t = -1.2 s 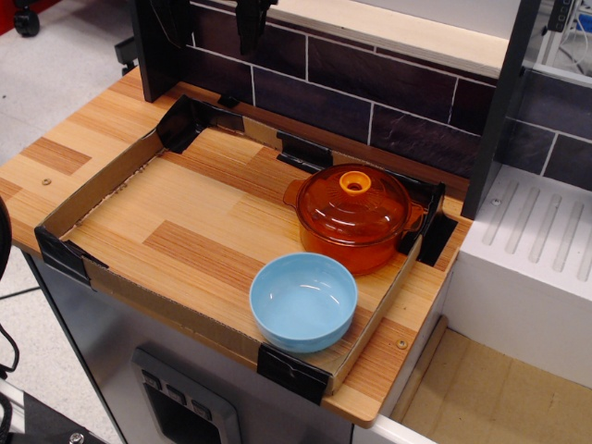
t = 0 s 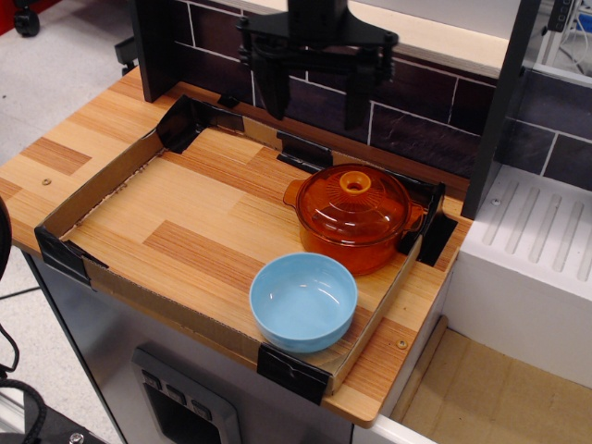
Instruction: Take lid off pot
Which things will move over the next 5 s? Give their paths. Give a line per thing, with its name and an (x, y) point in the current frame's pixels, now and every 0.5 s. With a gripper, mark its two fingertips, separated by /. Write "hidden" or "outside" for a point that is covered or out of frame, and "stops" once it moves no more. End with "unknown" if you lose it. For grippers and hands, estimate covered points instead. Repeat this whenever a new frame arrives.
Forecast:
orange transparent pot lid: (353, 203) (353, 203) (353, 203) (353, 202) (354, 199) (354, 197) (322, 164) (250, 131) (203, 144) (197, 161) (190, 178)
black robot gripper: (278, 118)/(352, 129) (301, 148)/(373, 161) (308, 168)/(379, 184) (314, 182)/(384, 198) (323, 185)/(378, 196) (331, 187)/(373, 195) (298, 155)/(338, 160) (223, 120)/(261, 124) (177, 132)/(213, 136) (169, 143)/(207, 149) (160, 154)/(202, 162)

